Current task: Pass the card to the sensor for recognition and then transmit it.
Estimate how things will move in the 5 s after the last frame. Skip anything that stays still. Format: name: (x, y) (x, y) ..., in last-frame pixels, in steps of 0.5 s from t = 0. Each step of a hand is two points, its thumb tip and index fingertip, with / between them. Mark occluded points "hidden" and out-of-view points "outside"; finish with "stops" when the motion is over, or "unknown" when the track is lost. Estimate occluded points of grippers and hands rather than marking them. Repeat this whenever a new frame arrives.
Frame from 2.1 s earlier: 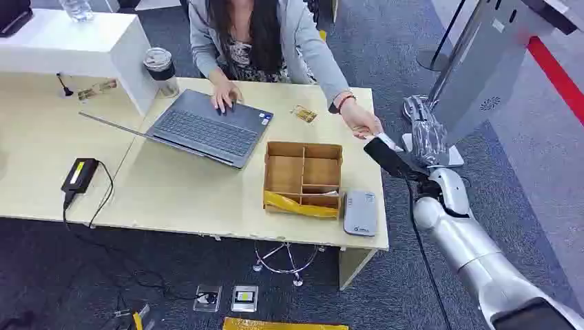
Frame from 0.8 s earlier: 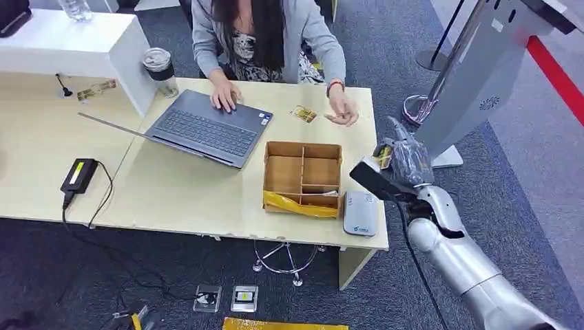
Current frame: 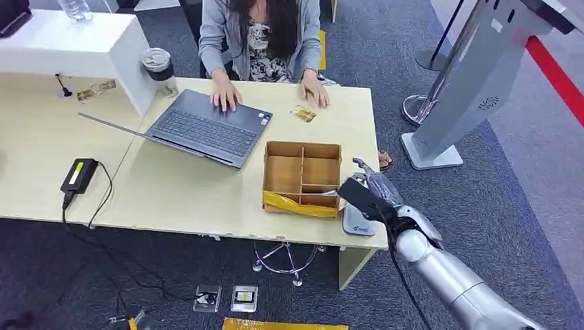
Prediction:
yellow card: hidden (348, 192) (363, 192) (362, 209) (359, 182) (355, 144) (345, 120) (327, 115) (312, 112) stops
robot hand: (357, 177)/(354, 160) (355, 188)/(358, 159) (368, 188)/(370, 162) (367, 204)/(370, 178) (364, 171)/(369, 144) (361, 126)/(368, 98) (352, 100)/(361, 74) (337, 104)/(346, 84) (329, 112)/(336, 94) (353, 131)/(352, 109) (377, 151)/(368, 123)
human hand on the right: (304, 97)/(318, 106) (302, 98)/(316, 108) (301, 98)/(316, 106) (300, 98)/(315, 107) (305, 94)/(319, 102) (312, 90)/(324, 96) (314, 90)/(323, 96) (309, 97)/(315, 105) (306, 103)/(310, 111) (310, 102)/(320, 112) (314, 101)/(330, 112)

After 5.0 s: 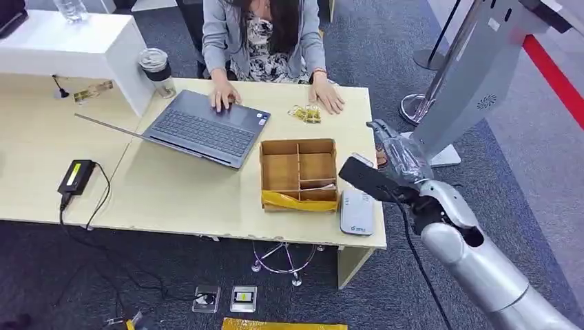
robot hand: (377, 151)/(368, 123) (358, 193)/(349, 143) (325, 192)/(321, 149) (316, 193)/(312, 152) (308, 194)/(302, 154) (303, 195)/(297, 157) (303, 196)/(297, 161) (304, 198)/(297, 164) (309, 198)/(303, 163) (312, 200)/(305, 170) (312, 200)/(306, 170)
human hand on the left: (240, 102)/(227, 108) (240, 102)/(227, 110) (240, 102)/(228, 111) (252, 70)/(247, 79) (263, 38)/(266, 46) (270, 18)/(277, 26) (269, 17)/(275, 24) (268, 16)/(274, 23) (243, 81)/(237, 87) (236, 95)/(229, 101) (235, 95)/(229, 101)

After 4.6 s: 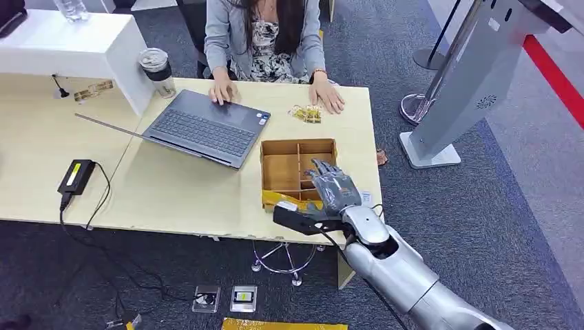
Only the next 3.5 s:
robot's right hand: (326, 187) (323, 180) (324, 180) (319, 179) (315, 177) (311, 181) (319, 194) (324, 194)

